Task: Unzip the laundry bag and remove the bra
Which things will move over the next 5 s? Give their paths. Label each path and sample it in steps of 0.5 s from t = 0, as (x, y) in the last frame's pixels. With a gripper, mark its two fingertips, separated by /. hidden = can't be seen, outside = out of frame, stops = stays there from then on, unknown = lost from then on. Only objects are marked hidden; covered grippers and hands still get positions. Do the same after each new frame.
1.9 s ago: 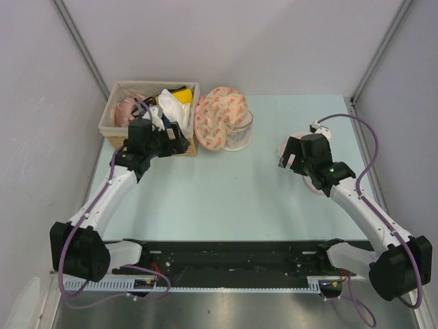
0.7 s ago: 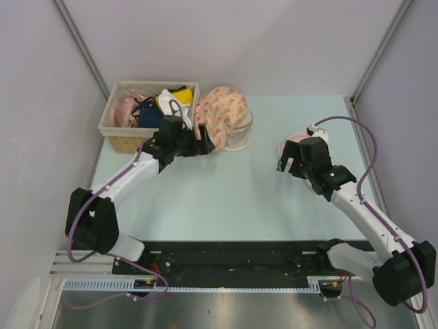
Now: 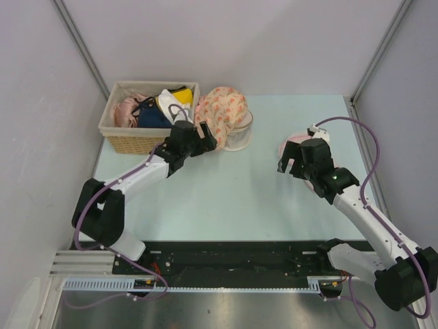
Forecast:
peach floral laundry bag: (220, 117) (220, 117) (220, 117) (220, 117) (224, 121) (234, 129) (237, 156) (235, 156) (232, 157) (220, 163) (218, 164)
robot's left gripper: (197, 147)/(216, 141) (213, 139)/(213, 139) (194, 151)/(215, 145) (196, 153)/(215, 147) (209, 137)/(210, 137) (230, 137)/(231, 137) (224, 147)/(245, 149) (178, 135)/(200, 129) (165, 136)/(188, 129) (180, 141)/(203, 139) (226, 159)/(245, 171)
robot's right gripper: (280, 163)/(303, 168) (280, 165)/(303, 170) (278, 168)/(300, 172) (281, 168)/(304, 172) (282, 170)/(305, 174) (283, 168)/(307, 173) (286, 164)/(309, 170) (237, 174)/(260, 170) (239, 164)/(257, 170) (247, 171)/(265, 173) (304, 167)/(320, 180)

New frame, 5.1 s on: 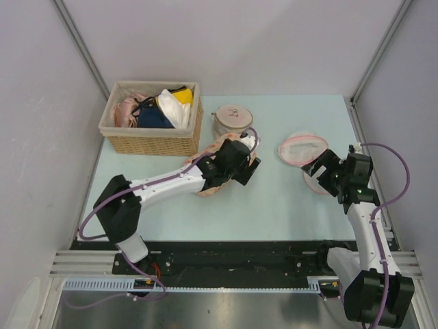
peach floral laundry bag: (218, 164) (218, 164) (218, 164) (226, 153) (225, 161) (223, 166) (223, 166) (224, 167) (226, 172) (230, 181) (235, 190)
robot's left gripper: (228, 159)/(246, 172) (236, 163)/(250, 174) (242, 165)/(246, 169) (241, 149)/(241, 149) (239, 152)/(239, 152) (241, 154)/(241, 154) (241, 156)/(241, 156) (242, 156)/(242, 156) (245, 159)/(245, 159) (242, 176)/(243, 177) (245, 175)/(257, 187)
robot's right gripper: (304, 167)/(319, 181) (302, 170)/(318, 183) (302, 169)/(318, 183) (293, 167)/(308, 176) (253, 166)/(268, 165) (249, 153)/(260, 152) (249, 156)/(256, 154) (252, 156)/(252, 156) (267, 149)/(267, 149) (267, 159)/(267, 159) (278, 183)/(278, 183)

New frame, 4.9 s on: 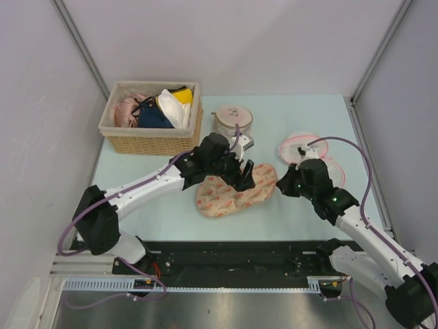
peach floral laundry bag: (235, 190) (237, 191) (240, 191) (244, 190) (246, 190) (250, 190) (253, 191) (253, 191) (253, 191) (258, 191) (258, 191)
robot's left gripper: (242, 174)/(255, 186) (266, 180)/(279, 194) (265, 182)/(274, 191) (272, 185)/(272, 185) (265, 186)/(266, 187) (246, 160)/(263, 172) (243, 167)/(261, 178) (216, 183)/(235, 192) (207, 193)/(227, 202) (225, 168)/(244, 177) (215, 168)/(235, 178)
robot's right gripper: (278, 183)/(278, 183) (279, 184)/(279, 184) (279, 183)/(279, 183) (288, 175)/(288, 175) (278, 169)/(278, 169) (289, 168)/(300, 173) (295, 173)/(304, 178) (271, 199)/(271, 199) (289, 175)/(297, 181) (261, 205)/(261, 205) (278, 194)/(282, 196)

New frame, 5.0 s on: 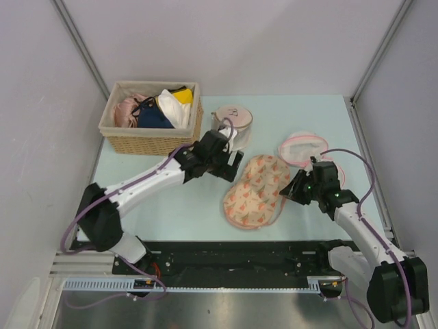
peach floral laundry bag: (258, 191) (258, 191) (258, 191) (258, 191) (258, 186) (261, 179) (263, 175) stops
robot's left gripper: (215, 164)/(236, 174) (229, 204)/(241, 223) (243, 210)/(251, 233) (246, 212)/(253, 232) (250, 216)/(250, 216) (251, 196)/(251, 196) (251, 196)/(251, 196) (255, 191)/(255, 191) (257, 191)/(257, 191) (259, 187)/(259, 187) (259, 187)/(259, 187)
robot's right gripper: (280, 192)/(284, 194) (274, 202)/(282, 204) (279, 205)/(287, 209) (278, 205)/(289, 209) (277, 207)/(288, 210) (276, 203)/(287, 206) (270, 197)/(279, 200) (266, 194)/(276, 197) (267, 194)/(277, 196) (264, 193)/(273, 194) (261, 187)/(264, 187)

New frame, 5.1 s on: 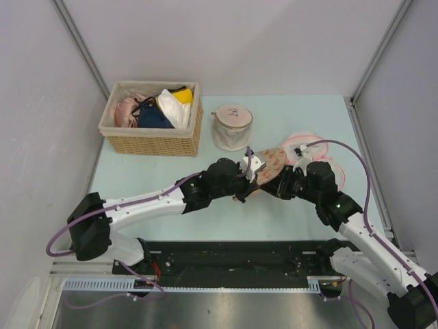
peach floral laundry bag: (263, 172) (263, 172) (267, 177) (266, 179) (265, 185) (264, 188) (264, 189) stops
robot's left gripper: (259, 187)/(259, 187) (256, 187)/(256, 187) (246, 189)/(246, 189) (235, 189)/(235, 189) (234, 180)/(246, 197) (255, 180)/(268, 199) (260, 183)/(274, 201) (262, 187)/(271, 196) (266, 189)/(266, 189) (261, 183)/(276, 202) (270, 185)/(282, 199)
robot's right gripper: (262, 186)/(263, 186) (271, 182)/(271, 182) (280, 183)/(280, 183) (285, 188)/(285, 188) (278, 188)/(278, 188) (279, 188)/(279, 188) (280, 188)/(280, 188) (281, 188)/(281, 188) (282, 189)/(282, 189) stops

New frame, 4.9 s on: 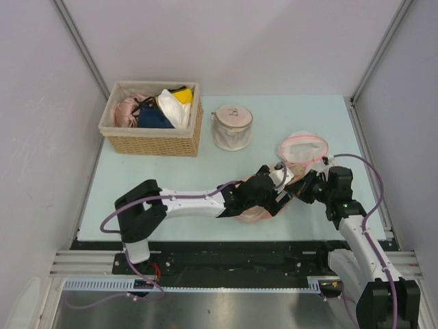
peach floral laundry bag: (268, 191) (266, 191) (262, 190) (252, 188) (242, 184) (245, 182) (262, 193) (270, 202) stops
robot's left gripper: (269, 184)/(284, 201) (271, 189)/(271, 189) (264, 185)/(264, 185) (259, 181)/(259, 181) (251, 174)/(251, 174) (247, 163)/(247, 163) (263, 171)/(278, 185) (269, 193)/(281, 215) (265, 198)/(276, 216) (272, 203)/(272, 203) (269, 169)/(269, 169)
robot's right gripper: (285, 187)/(285, 187) (291, 186)/(291, 186) (294, 181)/(294, 181) (291, 178)/(291, 178) (288, 172)/(288, 172) (292, 162)/(298, 168) (306, 175)/(315, 182) (304, 182)/(313, 189) (306, 183)/(314, 191) (305, 185)/(313, 193) (300, 195)/(306, 202)

